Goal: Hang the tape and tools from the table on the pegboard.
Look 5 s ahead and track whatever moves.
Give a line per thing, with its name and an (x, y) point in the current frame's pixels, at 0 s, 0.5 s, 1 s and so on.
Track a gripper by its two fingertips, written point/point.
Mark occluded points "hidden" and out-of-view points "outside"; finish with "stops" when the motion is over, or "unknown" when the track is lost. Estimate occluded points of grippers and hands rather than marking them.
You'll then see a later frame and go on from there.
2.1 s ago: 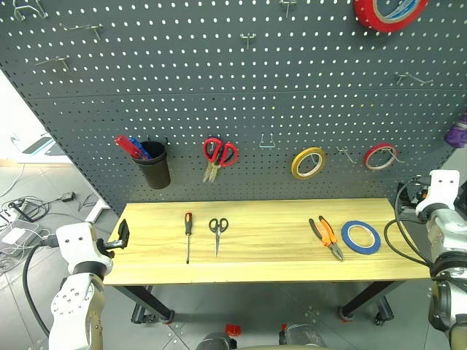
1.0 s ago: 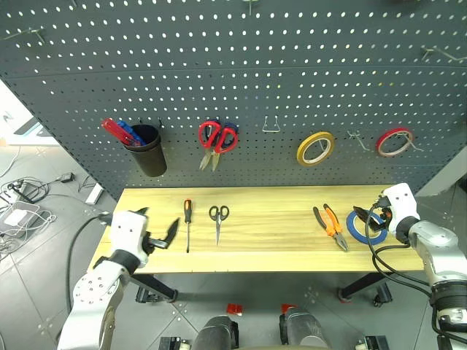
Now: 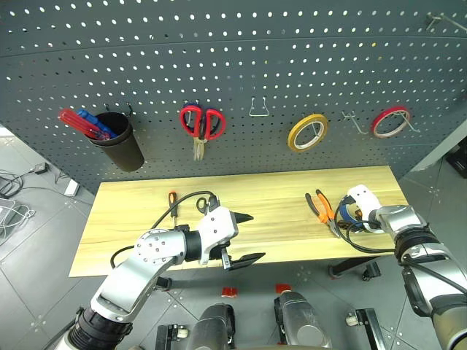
blue tape roll: (360, 212) (362, 210) (358, 167) (343, 134) (330, 127) (330, 126) (329, 126) (326, 125) (323, 124) (328, 121) (334, 118)
orange-handled pliers: (324, 212) (325, 212) (319, 209) (315, 207) (312, 205) (311, 205) (308, 203) (304, 201) (290, 188) (264, 136) (239, 85)
black-handled scissors: (207, 213) (208, 212) (203, 213) (200, 214) (196, 215) (196, 215) (194, 217) (192, 217) (191, 216) (191, 213) (192, 209)
orange and black screwdriver: (174, 216) (177, 215) (170, 216) (166, 218) (163, 219) (162, 219) (159, 221) (157, 222) (156, 222) (157, 218) (158, 214)
left gripper: (254, 218)/(266, 253) (262, 214)/(274, 249) (264, 191)/(279, 224) (260, 185)/(276, 217) (246, 196)/(261, 227) (221, 232)/(228, 267) (228, 232)/(235, 267) (229, 228)/(238, 262) (219, 209)/(237, 237) (209, 183)/(233, 206) (198, 157)/(228, 175)
right gripper: (355, 212)/(361, 209) (353, 215)/(360, 212) (345, 179)/(352, 177) (328, 158)/(345, 154) (311, 169)/(340, 162) (297, 195)/(321, 190) (301, 204)/(318, 200) (303, 206)/(311, 203) (291, 198)/(298, 195) (267, 152)/(274, 149) (242, 106)/(249, 104)

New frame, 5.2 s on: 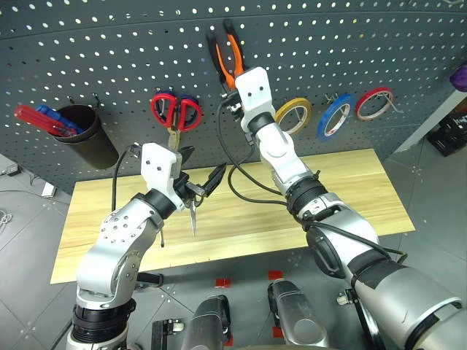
orange-handled pliers: (229, 64) (243, 79) (249, 83) stops
black-handled scissors: (193, 207) (196, 206) (197, 205) (197, 204) (196, 204) (193, 211) (186, 198) (176, 156) (171, 130) (174, 123) (178, 123)
left gripper: (194, 147)/(226, 163) (187, 160)/(219, 171) (174, 189)/(207, 197) (178, 206)/(208, 210) (185, 209)/(204, 209) (186, 216)/(194, 217) (180, 204)/(186, 205) (169, 163)/(176, 163) (164, 137)/(170, 138) (167, 132)/(173, 133) (168, 134)/(184, 140)
right gripper: (233, 87)/(239, 85) (235, 113)/(259, 108) (225, 163)/(250, 146) (218, 199)/(237, 173) (222, 205)/(240, 180) (231, 212)/(246, 185) (236, 213)/(247, 181) (234, 201)/(244, 163) (229, 190)/(240, 150) (223, 183)/(235, 144) (215, 175)/(229, 136)

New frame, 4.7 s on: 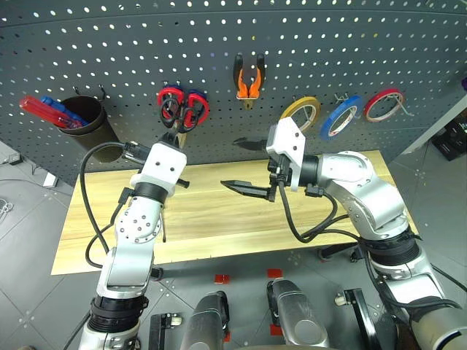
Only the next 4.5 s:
blue tape roll: (341, 117) (340, 117) (340, 114) (343, 111) (341, 109) (339, 108) (335, 107) (333, 109) (331, 113) (330, 115)
orange-handled pliers: (249, 81) (248, 81) (244, 78) (244, 73) (241, 72) (238, 71) (235, 72) (234, 75) (234, 79) (236, 82)
black-handled scissors: (177, 123) (180, 122) (175, 121) (172, 117) (169, 116) (166, 115) (164, 115) (163, 117) (166, 119) (168, 121)
orange and black screwdriver: (161, 209) (161, 209) (158, 209) (152, 200) (129, 170) (106, 140) (51, 72) (17, 60) (16, 89) hidden
left gripper: (169, 132)/(176, 133) (166, 135)/(190, 144) (143, 192)/(173, 192) (129, 194)/(159, 192) (113, 170)/(134, 169) (97, 146)/(110, 146) (49, 71)/(58, 71) (10, 32)/(16, 30) (1, 50)/(25, 41) (4, 52)/(58, 38)
right gripper: (220, 182)/(233, 142) (212, 171)/(226, 132) (199, 183)/(221, 151) (182, 192)/(203, 158) (182, 185)/(202, 146) (182, 177)/(200, 134) (176, 163)/(194, 118) (166, 152)/(187, 106) (167, 151)/(188, 106) (170, 152)/(191, 107)

